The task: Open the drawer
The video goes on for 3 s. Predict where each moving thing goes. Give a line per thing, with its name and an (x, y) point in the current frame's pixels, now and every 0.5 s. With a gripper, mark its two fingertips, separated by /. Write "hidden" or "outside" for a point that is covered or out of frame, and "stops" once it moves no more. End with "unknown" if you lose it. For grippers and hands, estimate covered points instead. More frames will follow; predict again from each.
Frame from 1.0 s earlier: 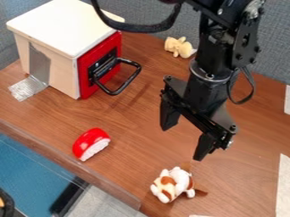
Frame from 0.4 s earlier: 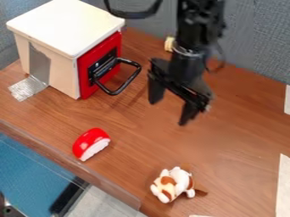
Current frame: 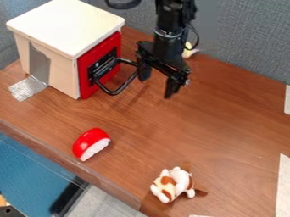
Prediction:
red-fronted wooden drawer with black handle: (82, 54) (82, 54) (82, 54) (85, 56) (99, 64) (117, 73) (123, 75)
black robot gripper: (143, 81)/(167, 97) (128, 74)/(151, 91) (122, 79)/(144, 96) (128, 86)/(137, 93) (144, 95)/(151, 100) (163, 104)/(170, 109) (170, 104)/(178, 108)

